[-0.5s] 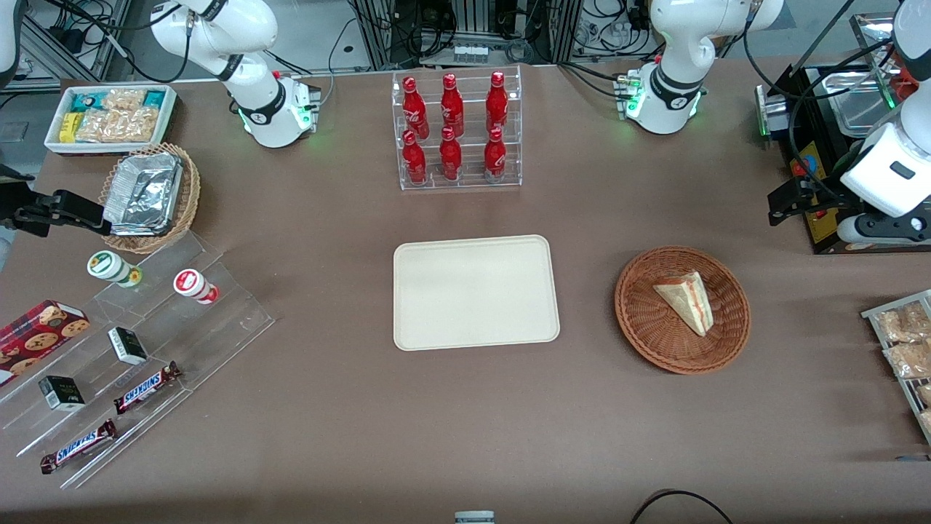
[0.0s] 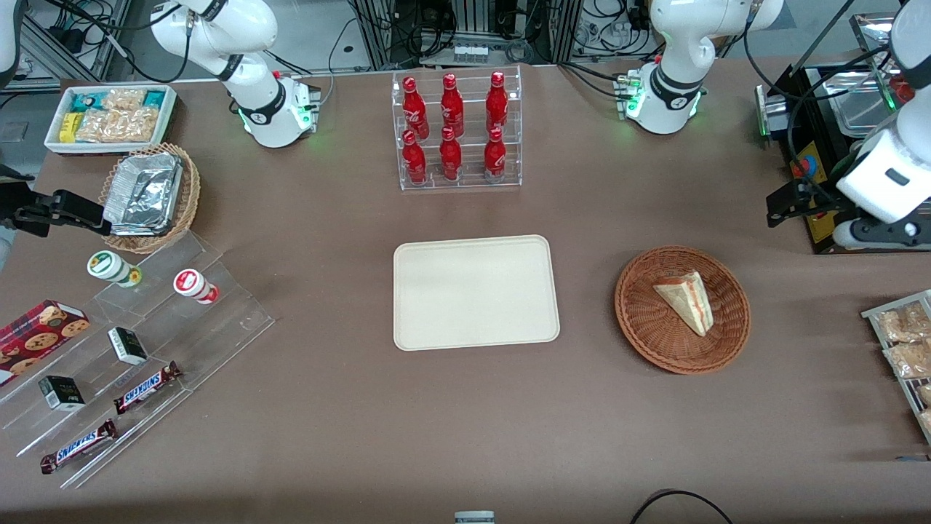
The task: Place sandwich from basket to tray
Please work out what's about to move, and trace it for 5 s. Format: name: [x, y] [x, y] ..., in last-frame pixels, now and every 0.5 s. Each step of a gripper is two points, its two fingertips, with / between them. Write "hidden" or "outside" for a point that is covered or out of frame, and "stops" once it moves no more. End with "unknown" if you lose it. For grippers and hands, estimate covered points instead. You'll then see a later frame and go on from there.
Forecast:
triangular sandwich: [688, 300] [688, 300] [688, 300] [688, 300] [688, 300] [656, 297] [601, 293] [546, 289] [512, 285] [493, 283] [477, 281]
gripper: [770, 223]/[830, 224] [737, 270]/[788, 267] [702, 295]/[738, 276] [684, 290]/[716, 270] [677, 298]/[702, 280] [687, 297]/[697, 290] [668, 274]/[675, 270] [550, 266]/[557, 264] [493, 263]/[500, 262] [479, 269]/[486, 268] [473, 267]/[479, 267]

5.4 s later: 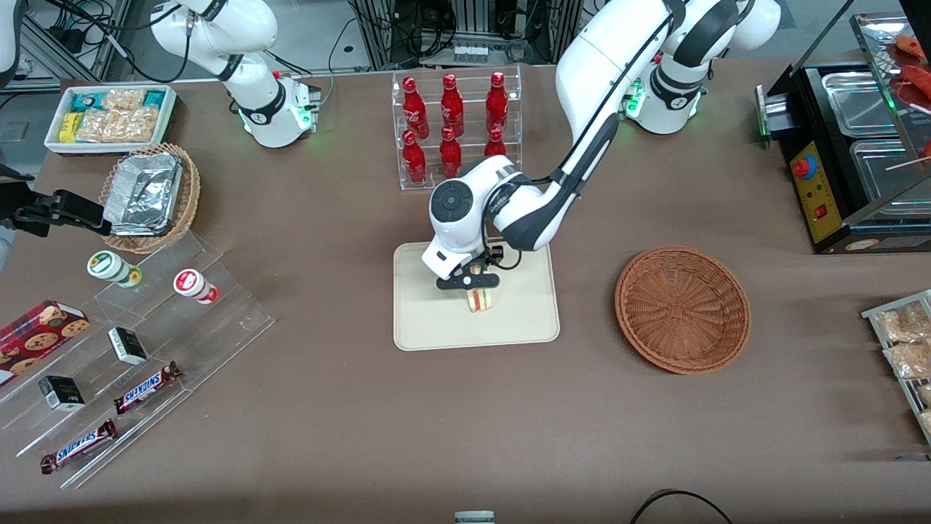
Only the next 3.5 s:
gripper: [466, 268]/[484, 267] [487, 272]/[530, 263] [589, 258]/[639, 241] [681, 228]/[737, 220] [732, 208]/[790, 210] [730, 224]/[790, 227] [749, 227]/[808, 229] [778, 209]/[837, 207]

